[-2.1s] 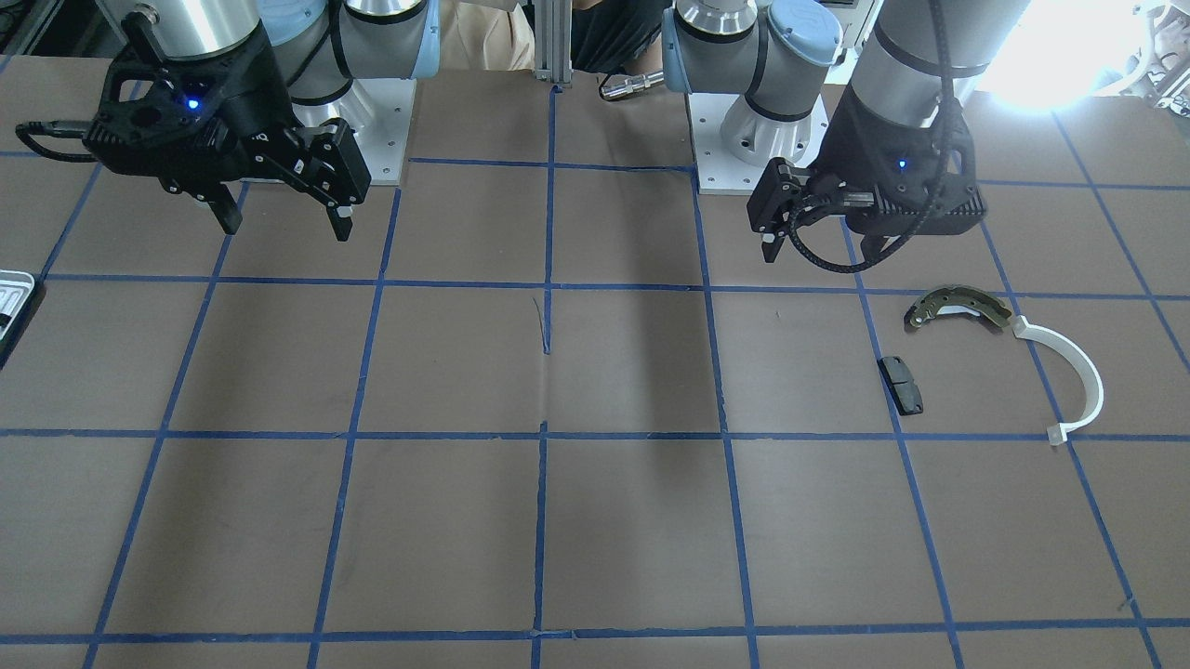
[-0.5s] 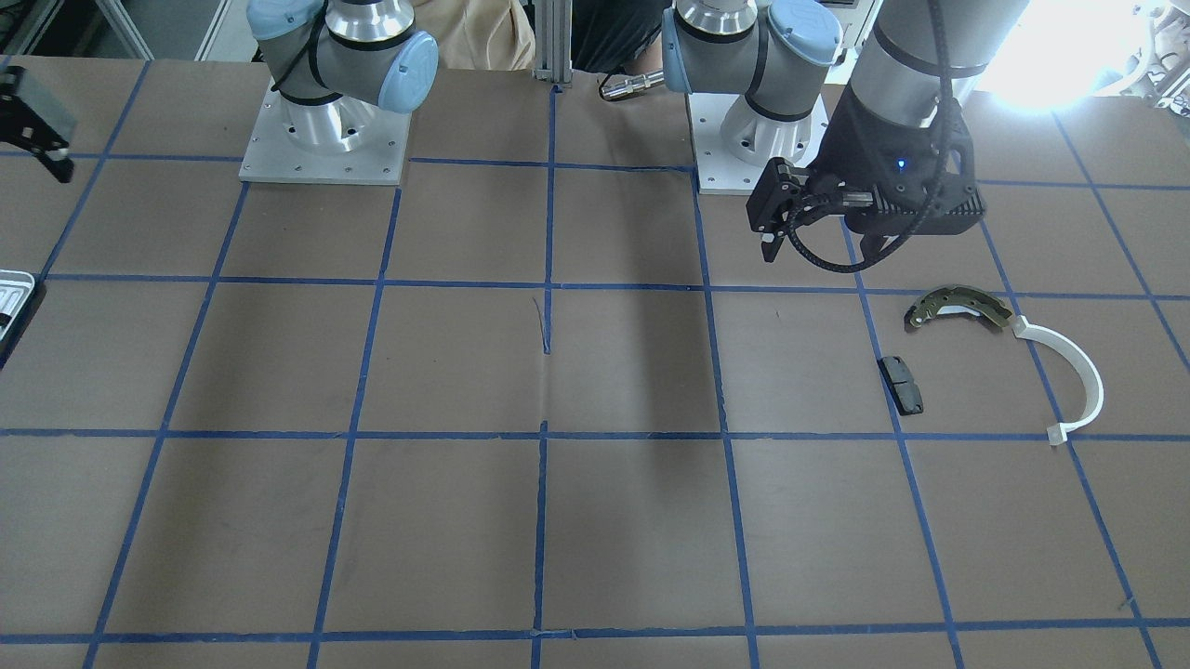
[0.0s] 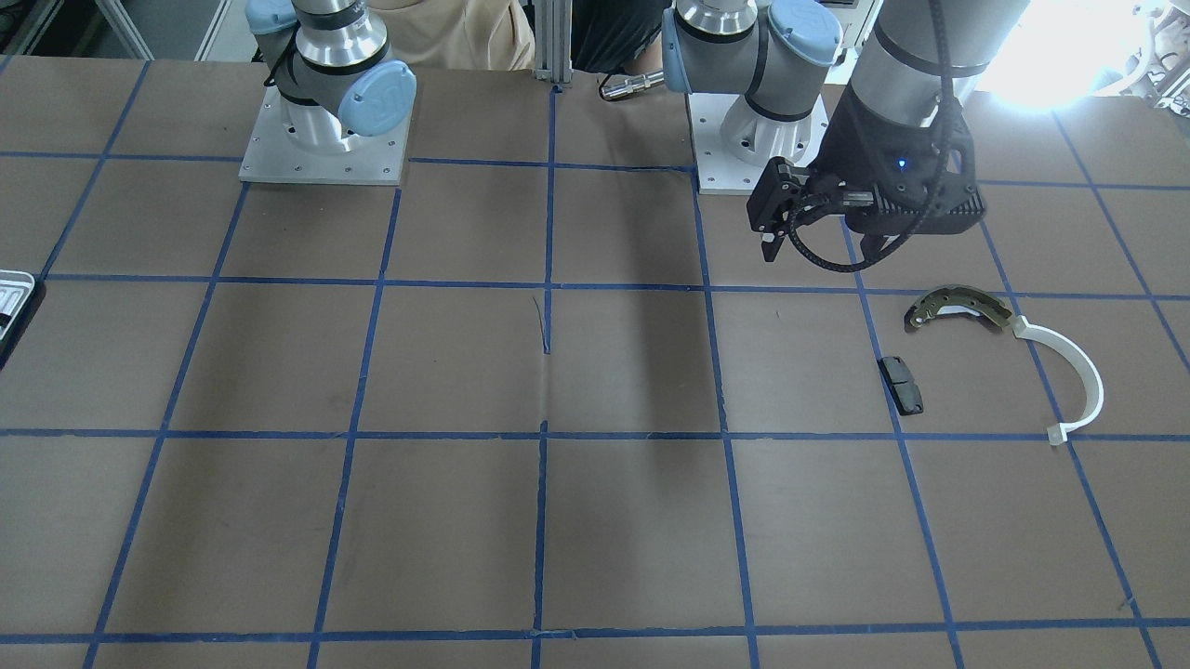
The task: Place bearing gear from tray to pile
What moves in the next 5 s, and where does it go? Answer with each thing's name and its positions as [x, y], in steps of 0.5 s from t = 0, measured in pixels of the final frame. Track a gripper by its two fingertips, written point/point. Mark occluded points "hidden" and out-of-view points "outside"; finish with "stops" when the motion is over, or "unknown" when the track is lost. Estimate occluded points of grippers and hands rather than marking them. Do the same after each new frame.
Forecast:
robot's right gripper: outside outside outside [11, 302]/outside [12, 308]/outside outside outside [96, 262]/[85, 268] [309, 298]/[298, 302] [495, 363]/[484, 364] [564, 381]/[549, 382]

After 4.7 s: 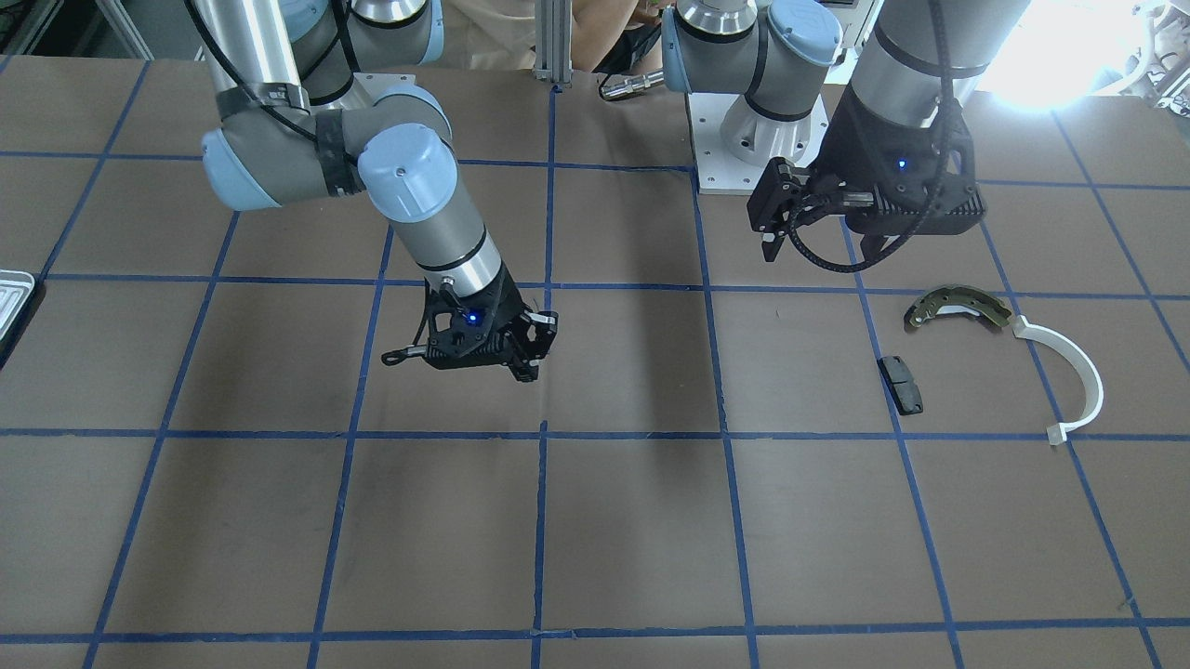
robot's left gripper: [859, 256]/[769, 257] [859, 257]/[770, 257] [858, 262]/[768, 263] [771, 299]/[686, 301] [627, 364]/[554, 368] [589, 377]/[526, 384] [600, 388]/[538, 397] [597, 398]/[537, 407] [590, 397]/[546, 404] [580, 401]/[564, 404] [668, 406]/[651, 408]
robot's right gripper: [532, 375]/[522, 376] [559, 381]/[536, 384] [423, 337]/[350, 352] [158, 294]/[65, 301] outside outside outside outside outside outside outside

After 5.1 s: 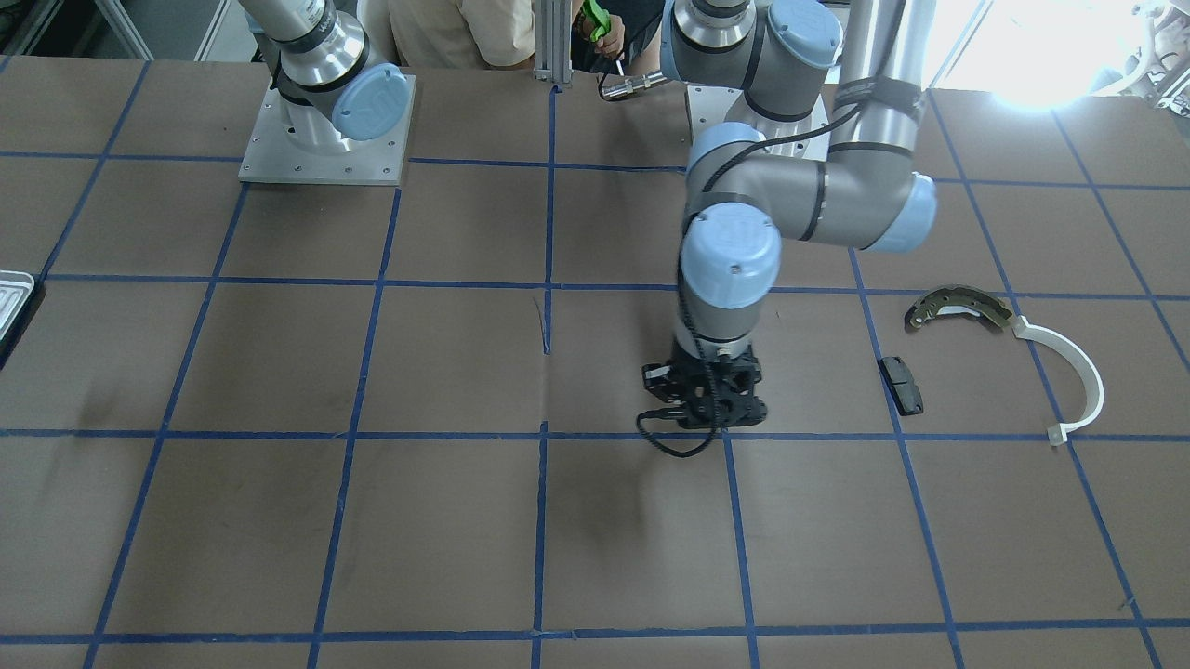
robot's left gripper: [694, 406]/[676, 407] [874, 399]/[856, 398] [970, 399]/[952, 397] [981, 412]/[959, 409] [1021, 420]/[955, 410] [938, 421]/[865, 415] [739, 405]/[668, 408] [594, 399]/[526, 406] [555, 403]/[491, 410] [543, 412]/[490, 418] [544, 422]/[496, 427]
robot's right gripper: outside [136, 318]/[116, 319] [370, 360]/[352, 357] [512, 405]/[496, 402] [542, 419]/[496, 406] [445, 423]/[378, 411] [341, 367]/[258, 360] [349, 343]/[256, 340] [330, 327]/[232, 320] [330, 296]/[233, 288] [328, 303]/[230, 296]

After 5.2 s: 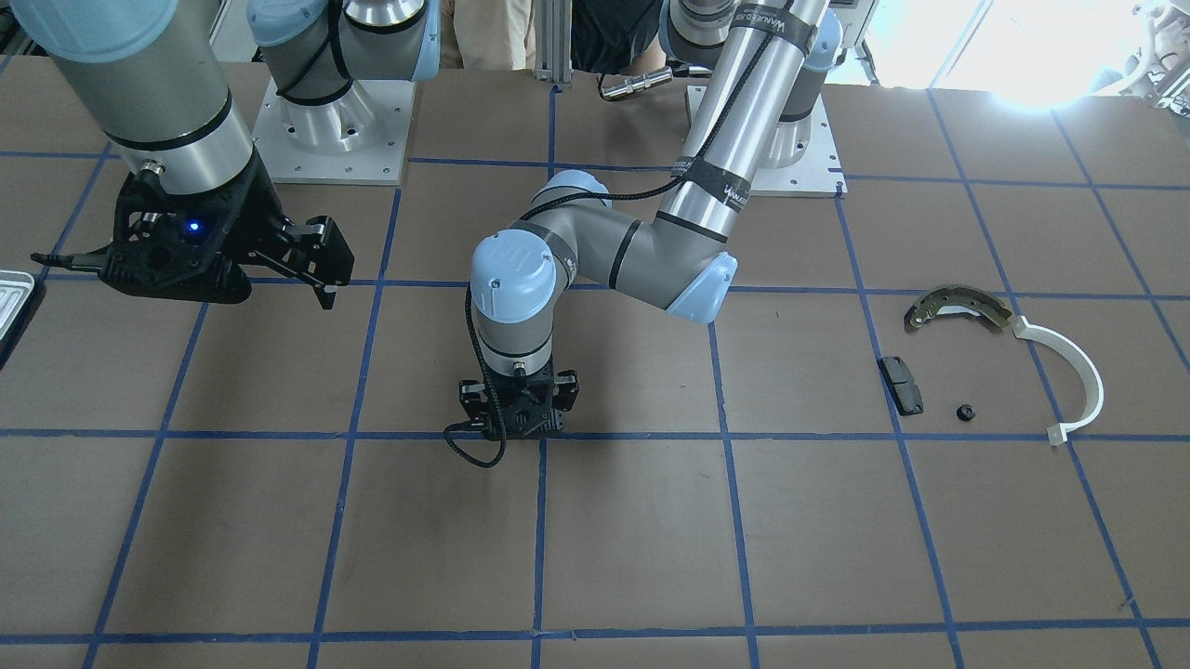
robot's left gripper: [545, 422]/[499, 427] [534, 430]/[518, 431] [630, 442]/[612, 443] [814, 432]/[796, 430] [958, 419]/[940, 416] [1010, 417]/[993, 413] [1008, 416]/[991, 412] [1009, 412]/[978, 405] [993, 409]/[946, 401] [916, 386]/[846, 380] [837, 290]/[750, 283]

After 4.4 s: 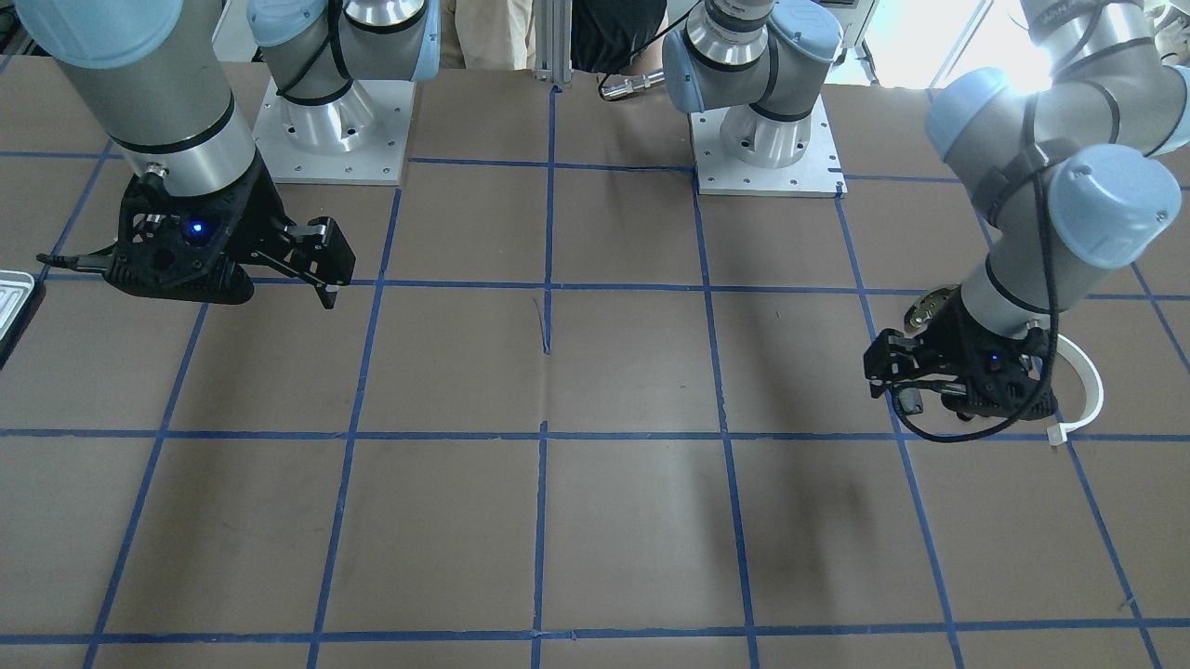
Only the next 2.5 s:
robot's left gripper: [942, 399]/[875, 391] [839, 310]/[754, 304] [850, 262]/[758, 255] [865, 256]/[773, 252] stops

